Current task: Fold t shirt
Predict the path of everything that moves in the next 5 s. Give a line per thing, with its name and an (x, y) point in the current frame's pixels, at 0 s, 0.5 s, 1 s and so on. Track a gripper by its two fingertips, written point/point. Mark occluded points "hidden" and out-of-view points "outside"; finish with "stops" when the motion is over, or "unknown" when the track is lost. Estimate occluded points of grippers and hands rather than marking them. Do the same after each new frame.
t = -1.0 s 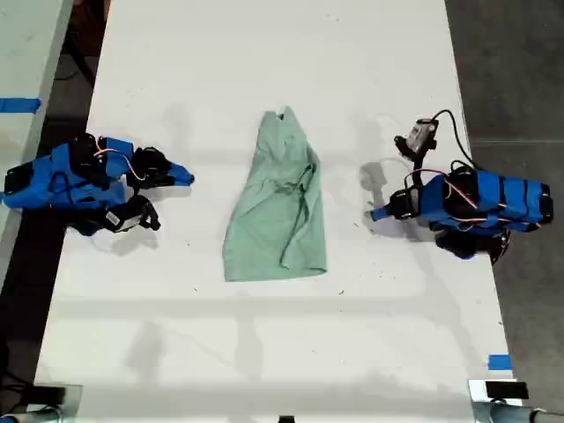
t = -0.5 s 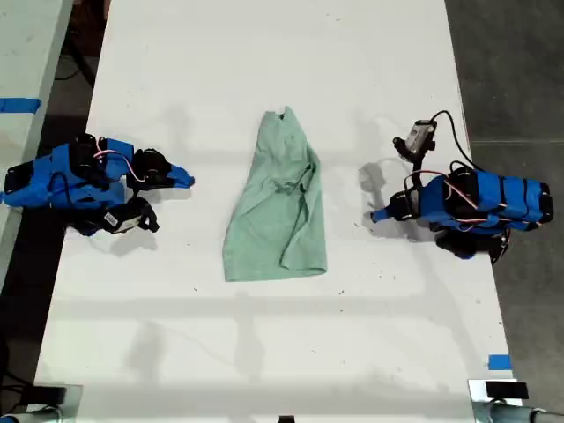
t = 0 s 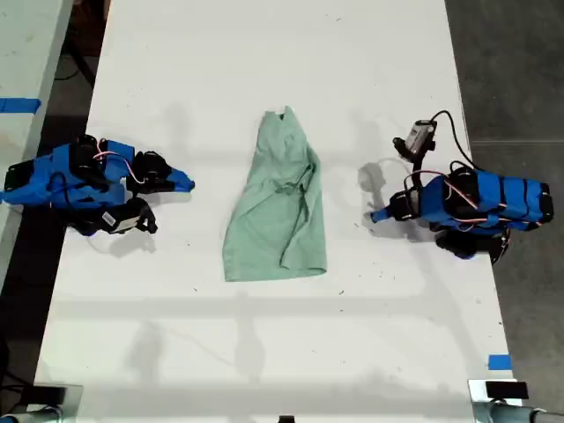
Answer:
green t-shirt: (279, 206) (279, 206) (279, 206) (277, 206) (272, 207) (272, 204) (281, 195) stops
robot's left gripper: (191, 190)/(192, 190) (190, 198)/(190, 198) (205, 222)/(214, 220) (227, 244)/(247, 246) (228, 241)/(230, 241) (233, 229)/(233, 229) (276, 202)/(277, 202) (300, 219)/(311, 218) (281, 206)/(293, 204) (197, 206)/(200, 205) (186, 216)/(186, 216)

